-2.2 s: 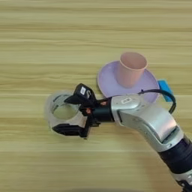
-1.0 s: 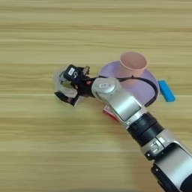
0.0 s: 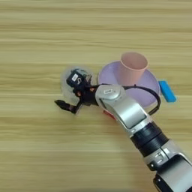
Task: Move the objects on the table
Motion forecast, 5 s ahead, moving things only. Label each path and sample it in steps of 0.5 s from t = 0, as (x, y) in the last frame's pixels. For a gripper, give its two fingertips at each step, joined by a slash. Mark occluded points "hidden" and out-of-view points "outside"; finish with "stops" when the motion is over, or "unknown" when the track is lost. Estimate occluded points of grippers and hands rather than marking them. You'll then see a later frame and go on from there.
clear tape roll: (79, 84) (79, 83) (79, 82) (80, 81) (80, 82) (79, 84) (80, 85) (81, 75) (89, 48) (127, 19) (177, 27)
black robot gripper: (54, 101)/(71, 77) (57, 97)/(71, 77) (59, 94)/(70, 77) (61, 90)/(70, 77) (62, 89)/(70, 78) (62, 91)/(69, 81) (63, 92)/(70, 82) (64, 81)/(71, 72) (70, 52)/(80, 43) (109, 18)/(122, 12) (161, 20)/(176, 17)

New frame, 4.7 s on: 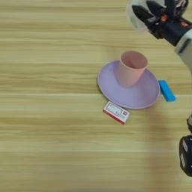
clear tape roll: (149, 10) (188, 38) (189, 62) (185, 73) stops
black robot gripper: (132, 6)/(146, 1) (172, 29)/(186, 28) (174, 52)/(187, 50) (171, 63)/(182, 63) (168, 61)/(182, 60) (162, 57)/(183, 55) (159, 72)/(184, 62) (143, 79)/(165, 67) (134, 78)/(156, 66) (126, 76)/(148, 63) (122, 76)/(145, 64)

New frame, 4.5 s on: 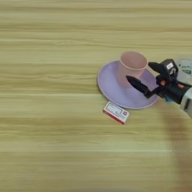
pink cup: (132, 69) (131, 69) (129, 69) (128, 68) (127, 68) (127, 68) (122, 68) (103, 71) (84, 74) (77, 75) (79, 74)
black robot gripper: (126, 76)/(148, 63) (122, 76)/(145, 64) (119, 76)/(142, 66) (115, 75)/(139, 66) (112, 74)/(135, 64) (113, 73)/(134, 64) (108, 73)/(129, 64) (90, 77)/(111, 67) (73, 81)/(92, 70) (74, 83)/(93, 71) (87, 83)/(107, 71)

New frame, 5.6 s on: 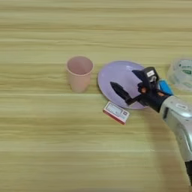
black robot gripper: (110, 82)/(132, 71) (143, 83)/(169, 76) (150, 87)/(177, 82) (154, 90)/(180, 85) (157, 92)/(183, 88) (160, 95)/(187, 91) (160, 99)/(186, 95) (158, 99)/(182, 95) (157, 97)/(180, 93) (158, 95)/(175, 92) (161, 94)/(172, 92)

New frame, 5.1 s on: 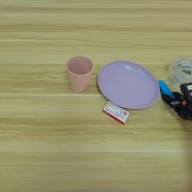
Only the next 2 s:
blue rectangular block: (167, 91) (170, 85) (169, 75) (150, 70) (135, 72)
black robot gripper: (161, 94)/(172, 92) (166, 88)/(176, 86) (165, 79)/(176, 77) (146, 74)/(157, 72) (132, 77)/(142, 73)

